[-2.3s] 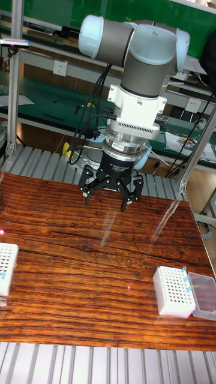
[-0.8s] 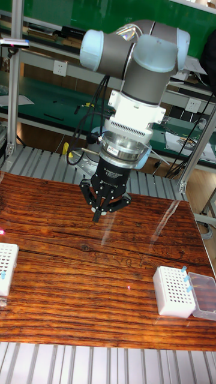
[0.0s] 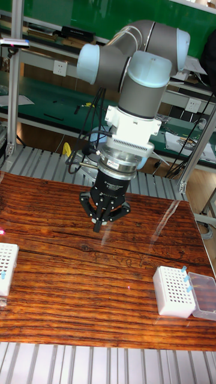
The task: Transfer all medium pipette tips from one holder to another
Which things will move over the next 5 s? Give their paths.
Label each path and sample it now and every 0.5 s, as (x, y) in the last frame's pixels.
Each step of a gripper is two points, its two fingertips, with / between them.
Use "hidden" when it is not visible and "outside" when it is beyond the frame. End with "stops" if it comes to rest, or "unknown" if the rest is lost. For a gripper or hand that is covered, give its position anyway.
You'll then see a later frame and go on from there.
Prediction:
black two-finger gripper: (95, 231)/(98, 232) (97, 233)/(100, 234) (102, 235)/(105, 235) (100, 234)/(103, 235) (102, 233)/(105, 233) (98, 236)/(103, 236) (72, 250)/(84, 247) (30, 269)/(54, 262) (26, 272)/(50, 265) (22, 275)/(46, 267) (11, 279)/(33, 275)

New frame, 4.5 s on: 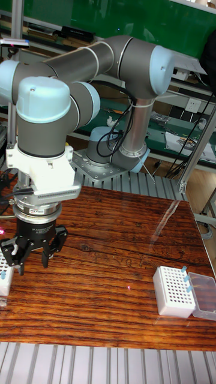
blue pipette tip: (3, 279) (3, 279) (3, 279) (3, 279) (3, 279) (3, 279) (3, 279) (3, 279) (3, 278) (2, 277) (6, 272)
black two-finger gripper: (22, 275)/(46, 267) (11, 279)/(33, 275) (6, 280)/(25, 277) (2, 280)/(18, 276) (0, 278)/(13, 274) (0, 279)/(12, 276) (0, 279)/(10, 277) (1, 279)/(8, 277) (1, 279)/(7, 277) (1, 278)/(6, 277) (4, 272)/(10, 271)

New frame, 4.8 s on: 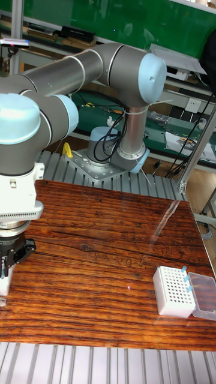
blue pipette tip: (2, 277) (12, 266) (21, 255) (45, 254) (69, 256) (95, 264) (120, 271) (136, 272) (154, 275) (173, 277) (187, 282)
black two-finger gripper: (0, 277)/(6, 276) (9, 264)/(15, 264) (19, 251)/(25, 251) (43, 251)/(49, 251) (67, 252)/(73, 251) (94, 260)/(100, 260) (119, 267)/(125, 267) (137, 268)/(143, 268) (154, 270)/(160, 270) (173, 273)/(178, 274) (187, 278)/(193, 279)

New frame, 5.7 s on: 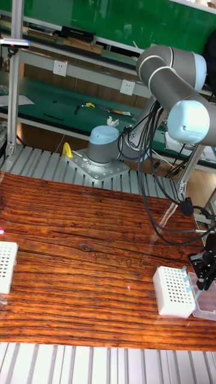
blue pipette tip: (199, 293) (198, 293) (197, 293) (197, 294) (196, 295) (196, 296) (193, 300) (190, 303) stops
black two-finger gripper: (200, 289)/(206, 290) (199, 289)/(205, 290) (198, 289)/(204, 290) (198, 290)/(203, 291) (198, 291)/(203, 292) (197, 292)/(202, 293) (196, 293)/(204, 293) (190, 290)/(199, 290) (173, 282)/(180, 283) (155, 277)/(163, 277) (138, 272)/(146, 272)

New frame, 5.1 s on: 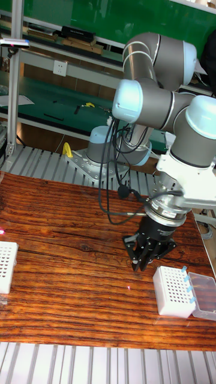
black two-finger gripper: (135, 271)/(142, 271) (103, 268)/(114, 268) (64, 264)/(78, 263) (39, 260)/(53, 259) (23, 256)/(36, 255) (6, 251)/(19, 251) (0, 251)/(10, 250) (0, 252)/(8, 251) (0, 253)/(5, 252) (0, 254)/(4, 253) (0, 254)/(3, 254)

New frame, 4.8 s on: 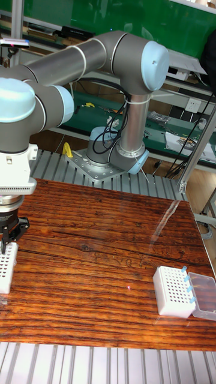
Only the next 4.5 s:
black two-finger gripper: (0, 254)/(3, 253) (0, 255)/(2, 254) (0, 256)/(1, 255) (0, 256)/(0, 256) (0, 257)/(0, 256) (0, 256)/(0, 255) (0, 252)/(0, 252) (4, 246)/(6, 245) (14, 239)/(19, 238) (18, 236)/(25, 235)

